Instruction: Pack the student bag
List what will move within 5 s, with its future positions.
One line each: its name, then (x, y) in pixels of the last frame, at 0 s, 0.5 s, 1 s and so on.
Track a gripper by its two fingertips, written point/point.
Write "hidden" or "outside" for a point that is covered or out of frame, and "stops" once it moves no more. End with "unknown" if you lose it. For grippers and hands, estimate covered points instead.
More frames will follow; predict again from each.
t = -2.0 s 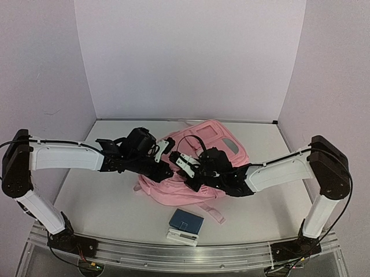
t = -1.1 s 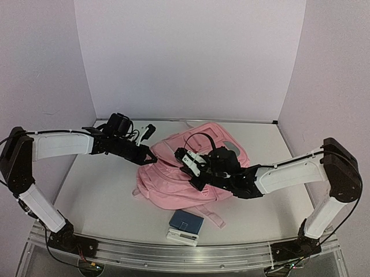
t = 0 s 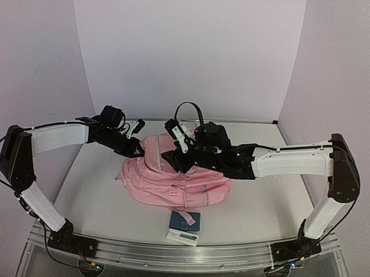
pink backpack: (176, 168) (179, 171) (181, 173) (183, 174) (187, 173) (194, 170) (202, 155) stops
robot's left gripper: (144, 154)/(145, 155) (152, 160)/(153, 160) (148, 157)/(149, 157) (141, 152)/(142, 152) (153, 151)/(153, 151) (137, 138)/(146, 137) (131, 149)/(143, 146) (128, 171)/(140, 165) (129, 176)/(142, 170) stops
robot's right gripper: (162, 156)/(174, 145) (157, 170)/(165, 162) (164, 164)/(164, 164) (173, 165)/(174, 164) (178, 165)/(179, 164) (180, 155)/(181, 155) (181, 137)/(191, 134) (181, 188)/(192, 175) (184, 242)/(192, 227) (179, 245)/(187, 232) (178, 244)/(186, 233)

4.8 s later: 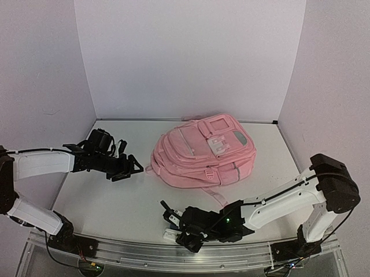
white stapler: (179, 237) (180, 235) (184, 198) (180, 197) (182, 192) (183, 189) (183, 188) (158, 162) (127, 141) (125, 148) (127, 147)
robot's left gripper: (130, 175)/(143, 169) (132, 175)/(145, 171) (147, 174)/(156, 172) (165, 181)/(170, 180) (171, 184)/(174, 182) (177, 186)/(179, 185) (179, 186)/(180, 185) (164, 172)/(168, 169) (122, 145)/(126, 139) (121, 153)/(126, 147) (123, 150)/(128, 144)
robot's right gripper: (177, 242)/(185, 232) (180, 241)/(185, 235) (183, 200)/(188, 196) (183, 201)/(184, 199) (185, 197)/(186, 196) (186, 192)/(186, 191) (186, 191)/(187, 190) (195, 149)/(206, 145) (176, 148)/(190, 141) (177, 153)/(189, 146) (183, 146)/(184, 146)

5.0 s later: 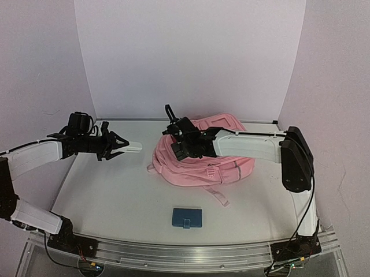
pink backpack: (205, 152) (204, 158) (202, 160) (200, 162) (199, 164) stops
white stapler: (127, 147) (153, 141) (168, 143) (176, 146) (185, 150) (183, 155) hidden hidden hidden hidden hidden
robot's left gripper: (124, 150)/(128, 144) (148, 145)/(153, 138) (167, 146)/(171, 139) (183, 147)/(187, 142) (180, 151)/(191, 142) (151, 151)/(168, 142) (142, 180)/(159, 168) (144, 180)/(160, 167) (139, 179)/(153, 165) (138, 176)/(152, 162) (145, 159)/(153, 150)
robot's right gripper: (183, 146)/(184, 145) (190, 142)/(191, 142) (185, 144)/(186, 144) (186, 143)/(187, 143) (190, 143)/(192, 143) (184, 147)/(186, 147) (176, 173)/(190, 161) (182, 228)/(191, 213) (183, 231)/(190, 219) (183, 222)/(184, 220) (178, 216)/(179, 215)

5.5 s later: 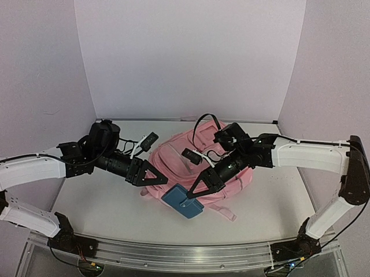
dark blue wallet: (183, 201) (184, 204) (185, 204) (187, 203) (187, 201) (177, 185) (132, 137) (129, 153) (147, 153) (171, 152) (181, 157)
robot's left gripper: (161, 178)/(167, 181) (170, 190)/(174, 193) (174, 193)/(179, 195) (176, 195)/(181, 196) (179, 204)/(182, 205) (173, 183)/(174, 183) (128, 139)/(129, 138) (126, 154)/(127, 153) (145, 154)/(146, 153) (168, 152)/(169, 151) (182, 160)/(182, 159)
robot's right gripper: (188, 197)/(189, 197) (192, 197)/(192, 197) (193, 197)/(193, 197) (194, 196)/(194, 196) (194, 195)/(194, 195) (193, 177)/(199, 174) (167, 159)/(180, 151) (167, 168)/(180, 159) (177, 150)/(178, 150) (182, 143)/(183, 142) (182, 143)/(183, 143)

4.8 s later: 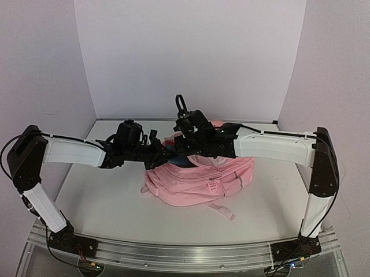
pink backpack: (199, 164) (200, 165) (200, 165) (200, 165) (198, 163) (196, 161) (191, 160) stops
robot's left gripper: (174, 157)/(175, 155) (187, 158)/(188, 157) (167, 160)/(180, 152) (141, 155)/(156, 147) (155, 154)/(172, 150) (160, 162)/(174, 159) (186, 185)/(201, 185) (151, 167)/(167, 158) (150, 175)/(164, 165) (155, 173)/(167, 165) (159, 173)/(167, 168)
robot's right gripper: (182, 143)/(183, 142) (181, 145)/(182, 145) (184, 148)/(186, 148) (211, 142)/(230, 145) (235, 159)/(249, 166) (225, 151)/(233, 154) (211, 133)/(223, 134) (212, 116)/(225, 118) (179, 178)/(191, 179) (181, 189)/(190, 189) (180, 186)/(185, 187)

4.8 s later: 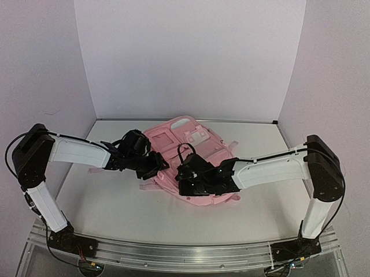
pink backpack: (191, 160) (189, 161) (182, 160) (180, 159) (179, 159) (178, 159) (174, 161) stops
robot's left gripper: (158, 173)/(168, 166) (161, 169)/(161, 168) (148, 158)/(149, 158) (138, 168)/(149, 161) (152, 188)/(160, 182) (150, 182)/(150, 182) (119, 154)/(128, 148) (161, 153)/(172, 162) (181, 169)/(188, 181) (188, 173)/(189, 175) (188, 173)/(188, 174)
robot's right gripper: (180, 186)/(188, 187) (185, 188)/(186, 188) (193, 182)/(194, 182) (191, 182)/(191, 182) (189, 182)/(189, 182) (201, 179)/(201, 179) (197, 175)/(198, 175) (198, 177)/(198, 177) (198, 178)/(198, 178) (198, 178)/(199, 178) (202, 172)/(202, 172)

